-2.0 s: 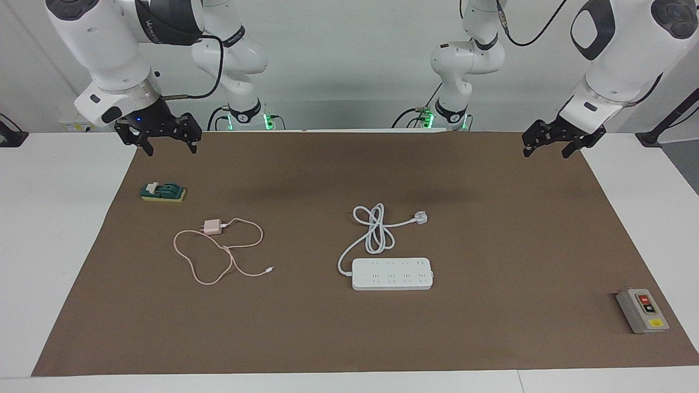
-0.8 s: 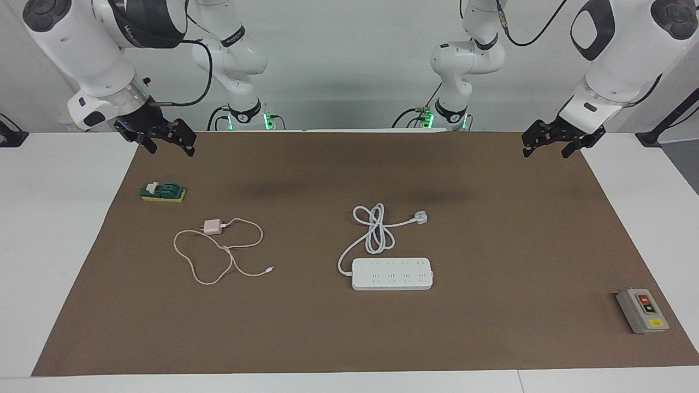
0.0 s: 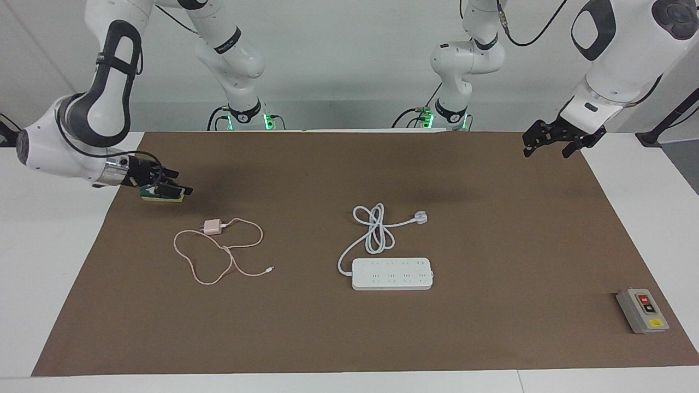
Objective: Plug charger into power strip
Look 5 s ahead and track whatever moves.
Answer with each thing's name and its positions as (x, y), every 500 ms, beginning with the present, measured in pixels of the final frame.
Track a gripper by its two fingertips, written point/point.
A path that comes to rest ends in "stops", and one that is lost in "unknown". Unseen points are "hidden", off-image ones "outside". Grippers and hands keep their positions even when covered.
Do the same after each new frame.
pink charger with cable: (213, 227) (213, 227) (213, 227) (213, 227) (213, 226) (213, 226) (212, 224) (217, 222) (260, 216) (317, 212) (385, 205)
robot's left gripper: (528, 153)/(564, 154) (529, 153)/(564, 154) (529, 153)/(564, 154) (529, 153)/(564, 154) (529, 153)/(565, 154) (529, 153)/(565, 154) (529, 153)/(565, 154) (529, 153)/(565, 154) (514, 157)/(547, 162) (509, 168)/(530, 176) (500, 189)/(509, 199)
robot's right gripper: (178, 176)/(191, 191) (195, 200)/(202, 219) (206, 208)/(212, 228) (213, 217)/(217, 238) (214, 218)/(217, 236) (214, 218)/(216, 235) (214, 220)/(215, 232) (218, 219)/(219, 231) (264, 210)/(267, 225) (349, 205)/(352, 220) (390, 204)/(392, 219)

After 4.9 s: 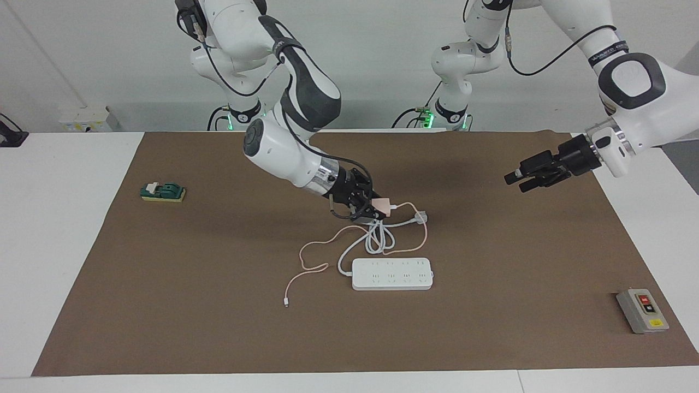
pink charger with cable: (381, 205) (398, 204) (406, 204) (408, 203) (409, 202) (410, 202) (410, 202) (410, 203) (411, 203) (411, 203) (417, 205)
robot's left gripper: (504, 186)/(514, 195) (483, 197)/(480, 209) (460, 191)/(453, 205) (430, 183)/(424, 200) (419, 187)/(414, 205) (414, 187)/(409, 207) (414, 189)/(410, 208) (415, 191)/(411, 209) (413, 194)/(410, 208) (411, 200)/(410, 206) (421, 202)/(422, 209)
robot's right gripper: (388, 202)/(391, 217) (402, 201)/(404, 216) (404, 199)/(408, 214) (406, 199)/(409, 214) (406, 199)/(410, 214) (406, 198)/(410, 214) (406, 198)/(410, 214) (406, 198)/(410, 214) (406, 198)/(410, 214) (407, 198)/(411, 213) (402, 191)/(409, 220)

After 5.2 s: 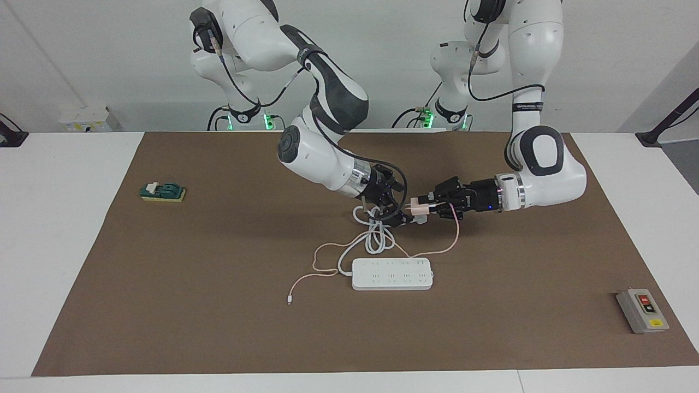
pink charger with cable: (419, 206) (432, 223) (434, 242) (431, 249) (427, 255) (426, 259) (423, 259) stops
robot's left gripper: (431, 204)/(434, 211) (437, 216)/(444, 223) (437, 238)/(444, 246) (429, 247)/(434, 255) (431, 253)/(435, 261) (429, 257)/(432, 265) (426, 257)/(429, 265) stops
robot's right gripper: (397, 195)/(402, 225) (343, 199)/(343, 232) (264, 182)/(278, 205) (202, 179)/(238, 180) (174, 144)/(214, 139) (164, 145)/(204, 143) (168, 142)/(208, 140) stops

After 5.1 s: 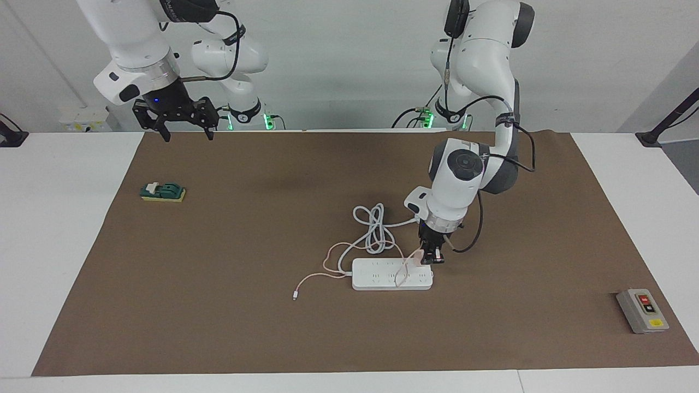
robot's left gripper: (422, 253)/(425, 262) (424, 255)/(425, 264) (423, 255)/(425, 264) (423, 256)/(424, 264) (423, 256)/(424, 264) (417, 249)/(421, 277) (427, 240)/(433, 268) (438, 227)/(448, 257) (457, 215)/(474, 244) (474, 199)/(501, 225) (503, 173)/(539, 193)

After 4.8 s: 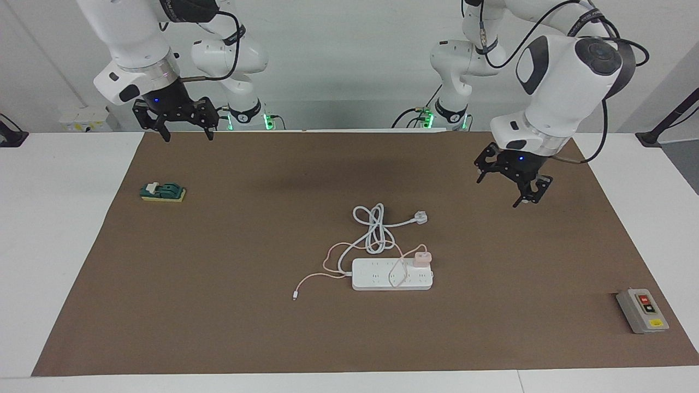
robot's left gripper: (484, 181)/(518, 202) (522, 163)/(560, 179) (520, 161)/(557, 165) (525, 158)/(560, 159) (527, 158)/(562, 159) (526, 151)/(561, 149) (525, 148)/(559, 145) (527, 148)/(562, 145) (529, 149)/(563, 145) (526, 145)/(561, 141) (525, 144)/(560, 140)

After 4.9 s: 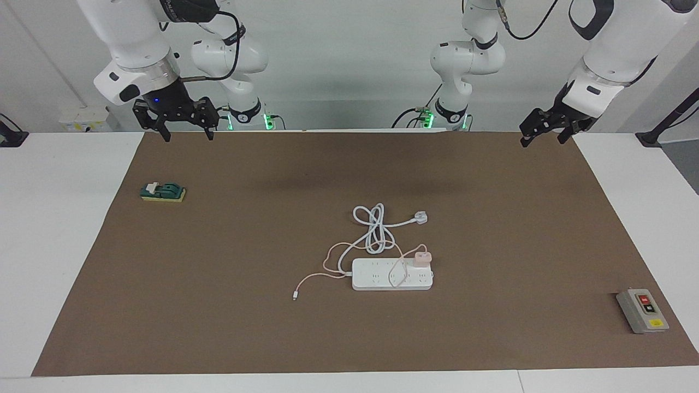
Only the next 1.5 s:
robot's left gripper: (526, 143)/(560, 140) (518, 143)/(553, 141) stops

